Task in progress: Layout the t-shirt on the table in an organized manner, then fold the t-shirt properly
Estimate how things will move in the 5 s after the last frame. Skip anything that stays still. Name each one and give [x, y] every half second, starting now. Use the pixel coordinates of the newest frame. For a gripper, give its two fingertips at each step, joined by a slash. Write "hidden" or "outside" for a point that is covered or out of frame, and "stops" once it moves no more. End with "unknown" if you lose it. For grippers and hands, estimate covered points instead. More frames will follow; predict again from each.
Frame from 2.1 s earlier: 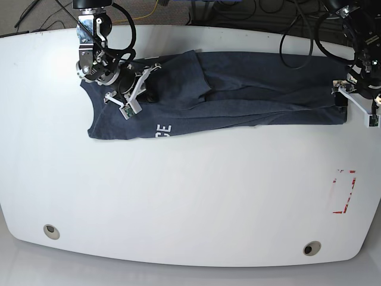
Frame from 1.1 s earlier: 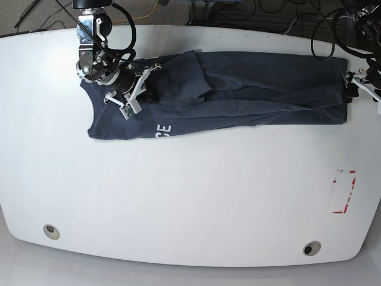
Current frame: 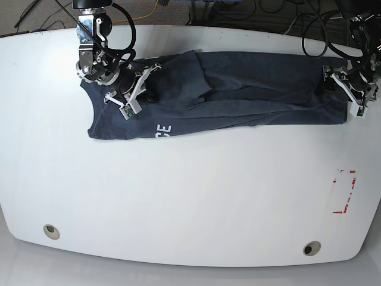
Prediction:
navy t-shirt: [211, 94] [211, 94] [211, 94] [211, 94] [211, 94] [211, 94] [211, 94] [210, 94] [205, 94] [196, 95] [189, 96]
robot's left gripper: [348, 102]/[320, 97] [343, 99]/[316, 94] [360, 94]/[333, 92] [360, 99]/[333, 98] [351, 100]/[324, 97] [350, 100]/[325, 100] [340, 101]/[327, 101] [329, 102]/[325, 102] [321, 102]/[319, 102] [294, 114]/[292, 113] [264, 113]/[262, 112]

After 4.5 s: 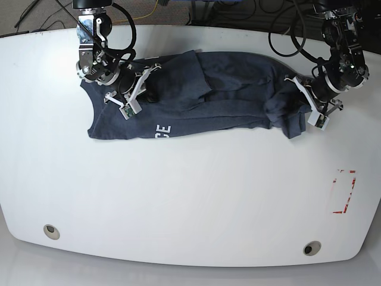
navy t-shirt: [196, 95] [189, 96] [182, 96] [178, 97] [176, 97] [173, 98] stops
robot's left gripper: [294, 114]/[292, 113] [264, 113]/[262, 112] [232, 113]/[230, 112] [214, 124]/[212, 123] [203, 125]/[201, 124] [192, 120]/[190, 119] [200, 114]/[198, 113] [207, 112]/[194, 105] [179, 116]/[167, 107] [184, 125]/[171, 115] [239, 148]/[227, 142]

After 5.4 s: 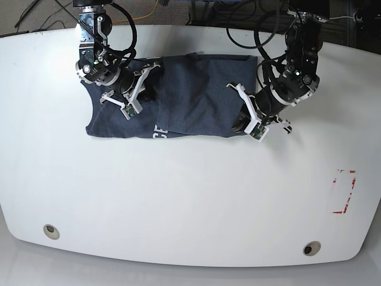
navy t-shirt: [173, 97] [173, 97] [173, 97] [173, 97] [173, 97] [173, 97] [174, 97] [175, 97] [182, 97] [179, 102] [176, 105]
robot's left gripper: [235, 132]/[234, 132] [223, 116]/[223, 116] [231, 111]/[231, 111] [242, 115]/[242, 115] [252, 108]/[252, 108] [252, 108]/[252, 108] [252, 108]/[252, 108] [252, 106]/[252, 106] stops
robot's right gripper: [151, 102]/[151, 102] [138, 129]/[137, 129] [96, 141]/[70, 139] [79, 124]/[64, 116] [87, 114]/[73, 105] [101, 113]/[86, 106] [122, 113]/[106, 109] [121, 111]/[109, 107] [126, 114]/[124, 113] [123, 126]/[121, 126] [123, 130]/[121, 130]

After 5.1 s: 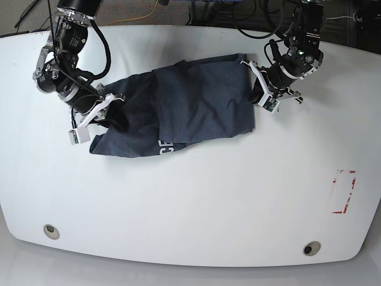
navy t-shirt: [176, 105] [177, 105] [178, 106] [183, 107] [191, 108] [202, 107] [208, 105] stops
robot's left gripper: [251, 104]/[251, 104] [242, 109]/[242, 109] [245, 107]/[245, 107] [240, 109]/[240, 109] [240, 109]/[240, 109] [240, 109]/[240, 109] [240, 109]/[240, 109] [240, 109]/[240, 109] [240, 109]/[240, 109] [240, 109]/[240, 109] [249, 111]/[249, 111]
robot's right gripper: [125, 130]/[123, 130] [128, 129]/[126, 129] [128, 129]/[126, 129] [143, 126]/[141, 127] [161, 125]/[159, 126] [192, 124]/[190, 125] [225, 111]/[223, 112] [230, 112]/[226, 115] [243, 113]/[227, 127] [241, 121]/[225, 137] [204, 138]/[188, 154]

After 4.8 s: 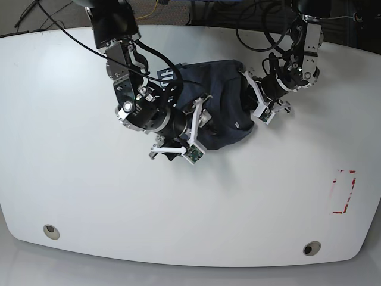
navy t-shirt: [208, 106] [208, 106] [208, 106] [208, 106] [210, 104] [210, 101] [215, 103] [220, 107] [222, 112] [223, 114] [224, 115]
robot's left gripper: [241, 109]/[241, 109] [264, 119]/[264, 119] [267, 144]/[267, 144] [226, 121]/[226, 121] [205, 97]/[205, 97] [223, 87]/[223, 87] [239, 105]/[239, 105] [248, 118]/[248, 118] [236, 123]/[236, 123] [226, 99]/[226, 99] [226, 87]/[226, 87]
robot's right gripper: [214, 134]/[198, 149] [202, 141]/[186, 156] [194, 155]/[188, 159] [194, 159]/[193, 160] [196, 151]/[195, 152] [185, 136]/[184, 137] [180, 123]/[179, 123] [184, 121]/[183, 121] [189, 147]/[188, 148] [208, 153]/[207, 154] [209, 143]/[208, 143]

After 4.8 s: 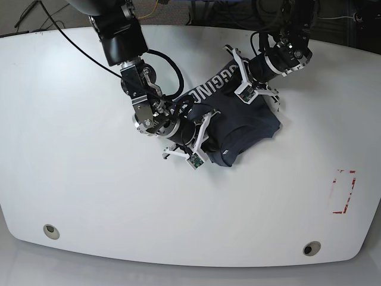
navy t-shirt: [224, 113] [223, 116] [228, 117] [239, 116] [239, 117] [239, 117] [239, 117] [239, 118] [248, 118] [277, 116] [288, 115]
robot's left gripper: [224, 93]/[224, 93] [232, 92]/[232, 92] [252, 103]/[252, 103] [274, 114]/[273, 114] [260, 136]/[260, 136] [248, 161]/[248, 161] [248, 153]/[248, 153] [249, 141]/[249, 141] [257, 141]/[257, 141] [294, 134]/[294, 134] [303, 145]/[303, 145]
robot's right gripper: [214, 149]/[213, 150] [202, 138]/[200, 139] [200, 125]/[198, 125] [202, 128]/[200, 129] [199, 142]/[198, 143] [172, 150]/[171, 151] [137, 153]/[135, 154] [130, 145]/[129, 146] [132, 144]/[130, 144] [133, 145]/[132, 145] [134, 139]/[133, 140]

